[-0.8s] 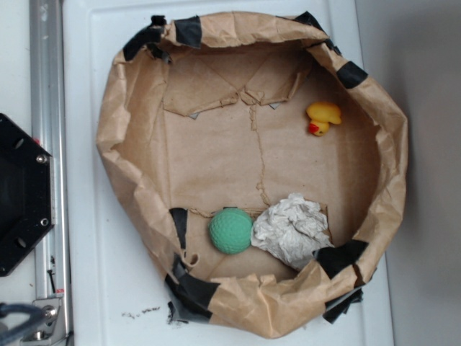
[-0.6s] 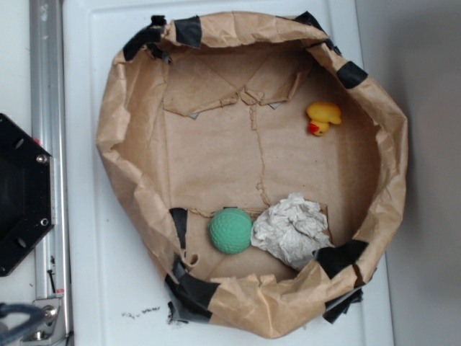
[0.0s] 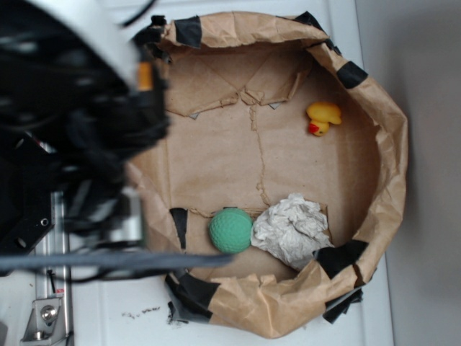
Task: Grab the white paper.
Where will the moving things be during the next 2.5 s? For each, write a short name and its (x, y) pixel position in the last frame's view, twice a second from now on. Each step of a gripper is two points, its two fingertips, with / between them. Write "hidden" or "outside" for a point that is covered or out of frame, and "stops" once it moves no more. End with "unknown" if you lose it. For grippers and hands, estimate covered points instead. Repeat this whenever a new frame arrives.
crumpled white paper: (292, 231) (292, 231) (292, 231) (290, 211) (287, 179) (285, 153)
green dimpled ball: (230, 231) (230, 230) (230, 229) (247, 240) (275, 260) (297, 275)
robot's right gripper: (139, 126)/(135, 222) (271, 135)/(263, 212) (284, 191)/(255, 257) (299, 207)/(275, 265) (300, 198)/(289, 236) (259, 119)/(262, 148)

